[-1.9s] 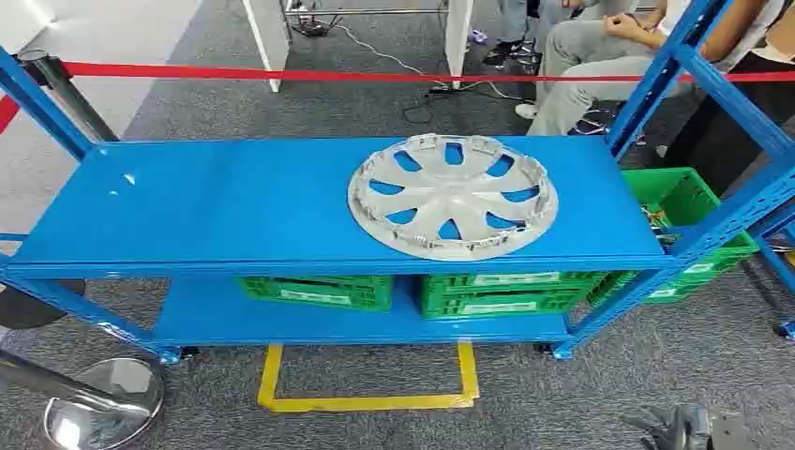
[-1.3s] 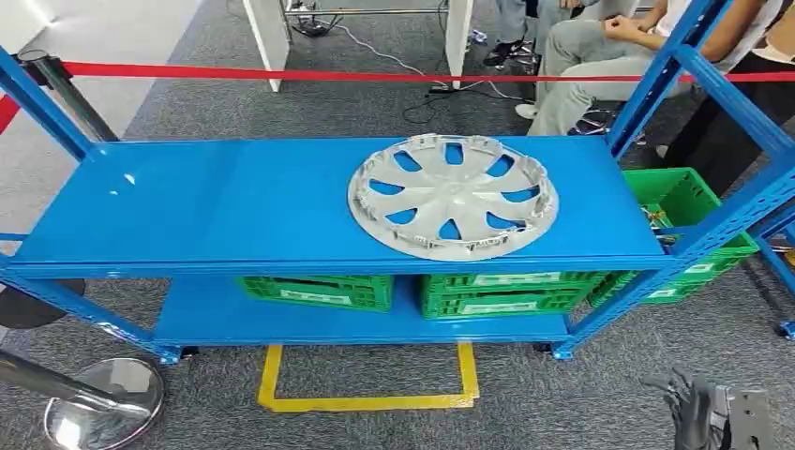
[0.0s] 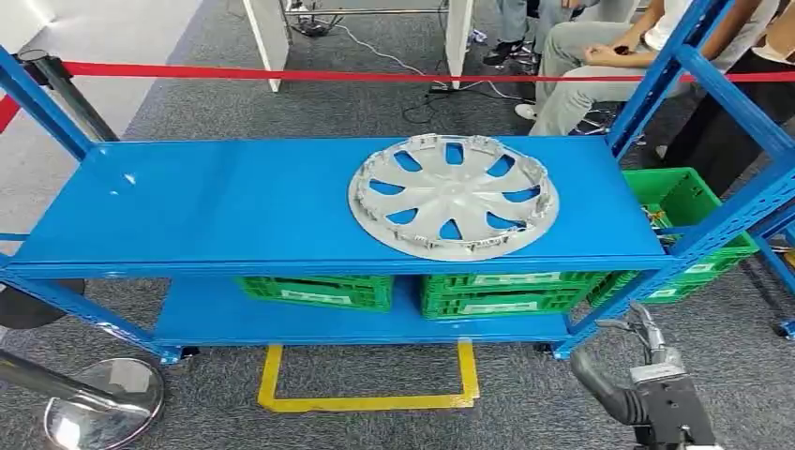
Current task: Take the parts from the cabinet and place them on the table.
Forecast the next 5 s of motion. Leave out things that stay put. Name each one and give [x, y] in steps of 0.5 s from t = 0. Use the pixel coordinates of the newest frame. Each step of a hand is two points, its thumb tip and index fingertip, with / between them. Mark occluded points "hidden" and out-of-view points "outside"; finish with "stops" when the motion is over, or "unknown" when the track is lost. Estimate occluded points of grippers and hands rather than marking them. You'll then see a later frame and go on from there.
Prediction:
right robot hand: [578, 356]/[596, 323] [553, 363]/[587, 320] [536, 366]/[576, 317] [522, 367]/[555, 319] [507, 370]/[506, 324] [496, 365]/[497, 321] [461, 354]/[452, 293] [442, 334]/[425, 274] [422, 314]/[398, 255] [413, 308]/[388, 247] [405, 306]/[382, 242]

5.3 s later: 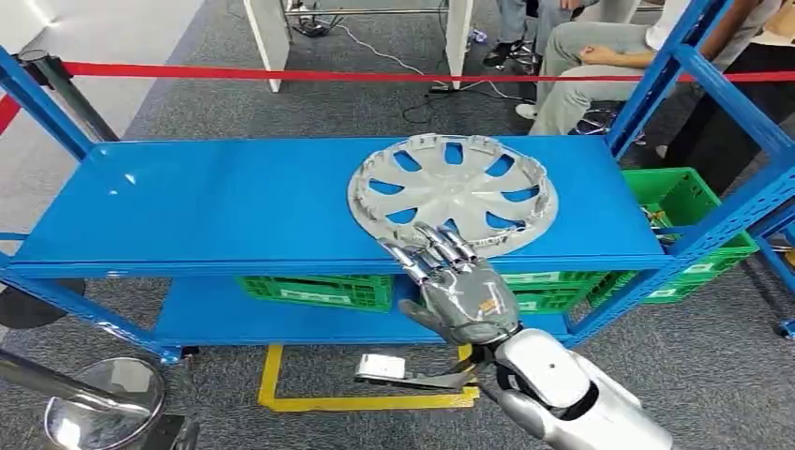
grey plastic wheel cover: [453, 196] [453, 196] [453, 196] [453, 196] [453, 196] [453, 196] [453, 196] [453, 196] [459, 198] [434, 199] [448, 210]
right robot hand: [401, 305]/[379, 240] [392, 307]/[368, 244] [382, 305]/[361, 240] [370, 305]/[350, 240] [364, 308]/[341, 244] [363, 308]/[339, 245] [362, 308]/[338, 245] [353, 306]/[329, 243] [349, 307]/[322, 244] stops

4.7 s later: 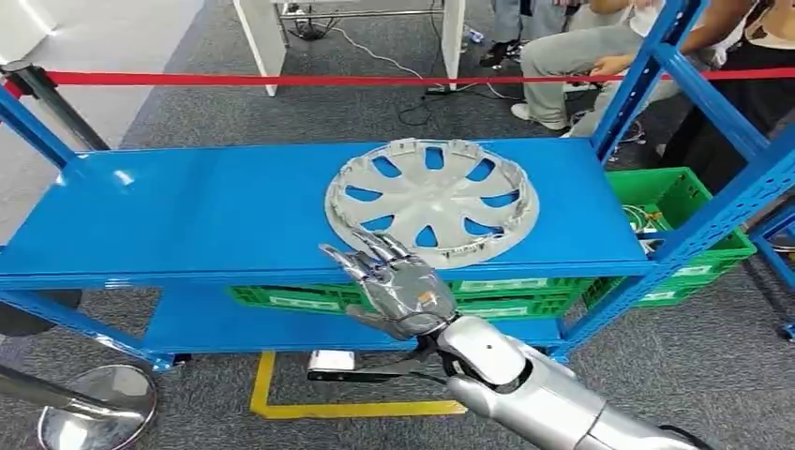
grey plastic wheel cover: [431, 203] [462, 216] [439, 230] [456, 243] [461, 249] stops
right robot hand: [348, 310]/[320, 246] [348, 311]/[319, 249] [345, 312]/[317, 247] [363, 305]/[344, 246] [391, 300]/[384, 240] [426, 297]/[432, 233] [445, 295]/[456, 229] [435, 308]/[441, 241] [431, 325]/[433, 258] [442, 338]/[441, 273] [454, 352]/[449, 288]

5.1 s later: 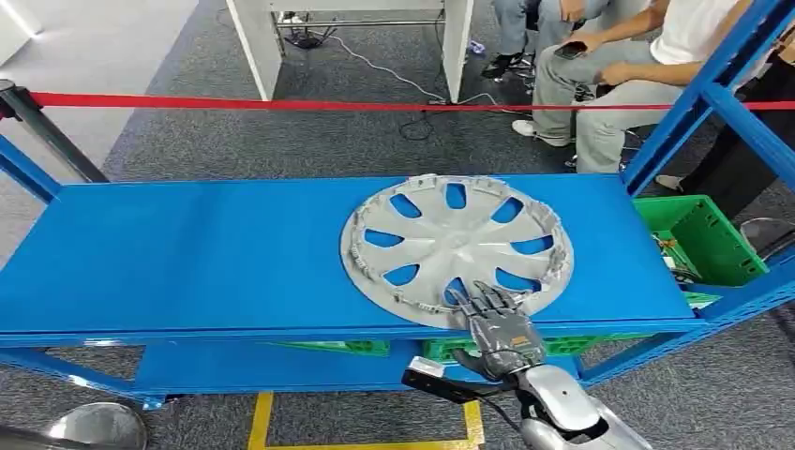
grey plastic wheel cover: [456, 251] [458, 252] [458, 252] [466, 256] [474, 259] [479, 261] [480, 261] [476, 259] [452, 263] [418, 281] [402, 330]
right robot hand: [456, 354]/[451, 291] [460, 351]/[457, 287] [461, 347]/[461, 282] [463, 343]/[461, 293] [466, 338]/[461, 304] [468, 334]/[462, 309] [471, 324]/[463, 298] [473, 304]/[460, 271] [454, 294]/[439, 259] [435, 294]/[423, 265] [422, 291]/[419, 271]

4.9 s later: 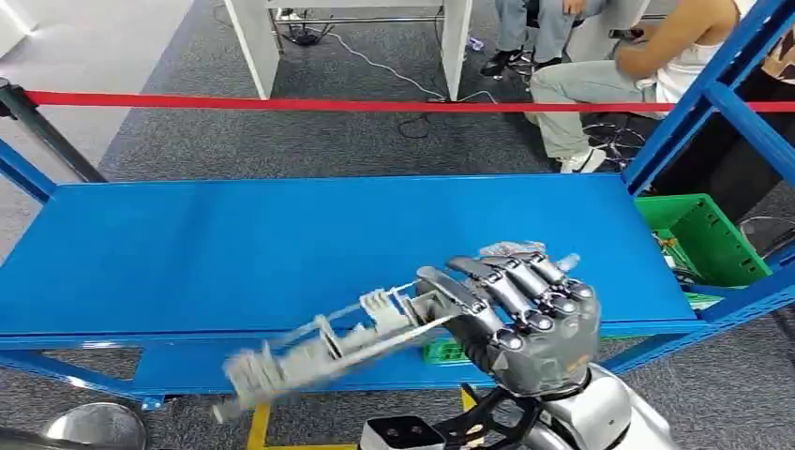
grey plastic wheel cover: [400, 327] [411, 340] [421, 354] [430, 364] [432, 362] [434, 360] [437, 360] [439, 360] [441, 358] [440, 357] [437, 353]
right robot hand: [422, 291]/[420, 271] [421, 289]/[418, 271] [419, 287]/[415, 270] [418, 285]/[414, 269] [420, 283]/[418, 267] [423, 280]/[422, 264] [427, 277]/[429, 261] [432, 275]/[436, 259] [438, 274]/[443, 258] stops

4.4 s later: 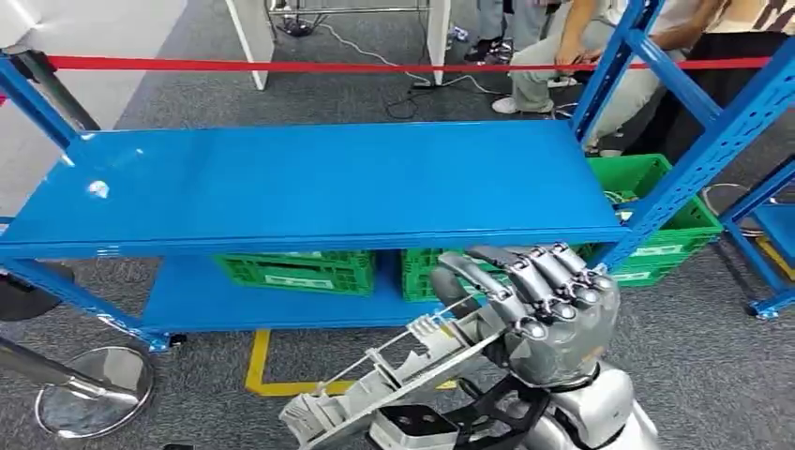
grey plastic wheel cover: [441, 358] [437, 354] [434, 349] [432, 346] [430, 344] [424, 340] [425, 337] [426, 337] [417, 344] stops
right robot hand: [437, 273]/[441, 256] [440, 272]/[445, 254] [443, 271]/[448, 252] [443, 269]/[447, 249] [430, 267]/[431, 246] [425, 266]/[425, 246] [421, 266]/[421, 247] [418, 266]/[418, 247] [416, 267]/[414, 246] stops

